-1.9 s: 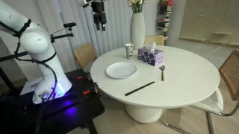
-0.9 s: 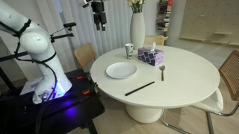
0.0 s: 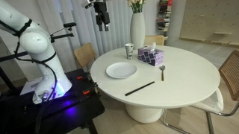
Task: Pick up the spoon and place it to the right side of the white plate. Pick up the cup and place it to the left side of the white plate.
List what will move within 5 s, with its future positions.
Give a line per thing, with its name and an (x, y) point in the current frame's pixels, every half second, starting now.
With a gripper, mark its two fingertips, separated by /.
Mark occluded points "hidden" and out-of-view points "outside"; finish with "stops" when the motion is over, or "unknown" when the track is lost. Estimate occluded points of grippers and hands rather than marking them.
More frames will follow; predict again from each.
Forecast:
gripper: (107, 31)/(101, 31) (129, 31)/(119, 33) (147, 33)/(134, 35) (154, 40)/(141, 41) (160, 45)/(147, 45) (166, 48)/(152, 49) (169, 57)/(156, 56) (169, 61)/(156, 61) (170, 62)/(158, 62) (170, 68)/(157, 67) (169, 73)/(157, 71)

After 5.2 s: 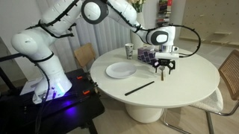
metal spoon with gold handle: (162, 72) (162, 72) (162, 72) (163, 72) (164, 72) (164, 69) (162, 61) (152, 54) (147, 56) (143, 59) (138, 61)
gripper: (169, 74)/(157, 72) (170, 76)/(158, 74) (170, 77)/(158, 76) (168, 76)/(161, 76) (165, 76)/(163, 75) (165, 75)/(164, 75) (165, 62)/(164, 62) (152, 56)/(151, 56) (148, 57)/(147, 56) (144, 58)/(143, 58) (136, 64)/(135, 63)

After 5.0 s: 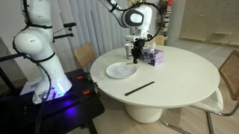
metal spoon with gold handle: (138, 61) (137, 65) (136, 68) (133, 71) (131, 73) (131, 75) (132, 77) (134, 78) (133, 80) (132, 82) (132, 82)
gripper: (136, 64)/(135, 63) (132, 66)/(131, 66) (133, 70)/(132, 70) (130, 73)/(129, 73) (128, 76)/(127, 75) (128, 78)/(127, 78) (129, 79)/(129, 78) (130, 81)/(130, 80) (130, 82)/(129, 82) (130, 83)/(128, 81) (133, 83)/(127, 78)

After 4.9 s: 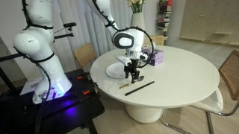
gripper: (133, 83)/(127, 79) (139, 73)/(131, 69) (139, 55)/(130, 55) (121, 50)/(113, 51) (113, 46)/(105, 48) (115, 40)/(108, 42) (121, 36)/(113, 39) (128, 34)/(120, 36) (129, 37)/(121, 39) (128, 41)/(120, 42) (128, 43)/(119, 44)

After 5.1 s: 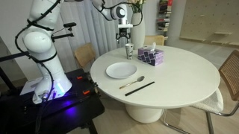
patterned paper cup: (129, 51) (129, 51) (129, 51) (129, 51) (129, 51) (129, 51) (128, 50) (124, 50) (115, 49) (108, 50) (106, 53)
gripper: (127, 43)/(119, 44) (128, 44)/(120, 44) (129, 45)/(121, 45) (128, 47)/(121, 48) (127, 48)/(124, 48) (127, 47)/(127, 47) (128, 47)/(128, 47) (120, 47)/(120, 47) (111, 45)/(110, 45) (104, 47)/(104, 47) (102, 49)/(102, 49)

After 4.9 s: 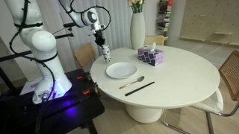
patterned paper cup: (106, 53) (106, 53) (109, 52) (111, 51) (111, 52) (111, 53) (110, 54) stops
gripper: (103, 49)/(102, 49) (102, 48)/(102, 48) (106, 46)/(105, 46) (108, 47)/(108, 47) (108, 47)/(108, 47) (108, 48)/(108, 48) (108, 50)/(108, 50) (110, 50)/(107, 50) (111, 49)/(105, 48) (111, 47)/(105, 46) (110, 36)/(104, 36)

